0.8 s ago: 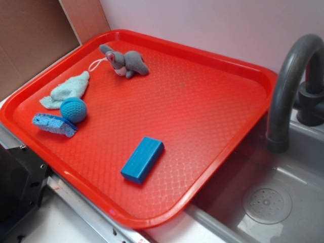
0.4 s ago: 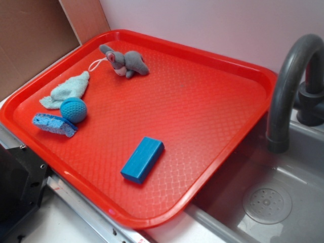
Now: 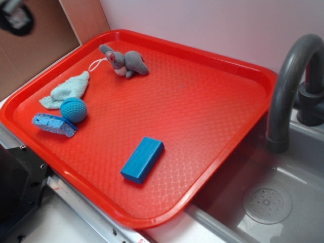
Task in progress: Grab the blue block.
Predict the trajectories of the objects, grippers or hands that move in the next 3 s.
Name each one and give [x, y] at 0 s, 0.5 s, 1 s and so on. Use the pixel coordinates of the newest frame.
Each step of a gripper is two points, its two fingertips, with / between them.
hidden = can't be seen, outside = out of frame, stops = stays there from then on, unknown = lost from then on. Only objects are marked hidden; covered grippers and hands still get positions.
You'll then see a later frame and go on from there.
blue rectangular block: [143, 160] [143, 160] [143, 160] [143, 160] [146, 162] [145, 164] [122, 131]
black robot gripper: [0, 21]/[14, 32] [49, 62]/[85, 72] [99, 113]/[140, 131] [113, 141]/[151, 158] [127, 159]/[161, 175] [130, 160]/[160, 176] [108, 128]/[136, 144]

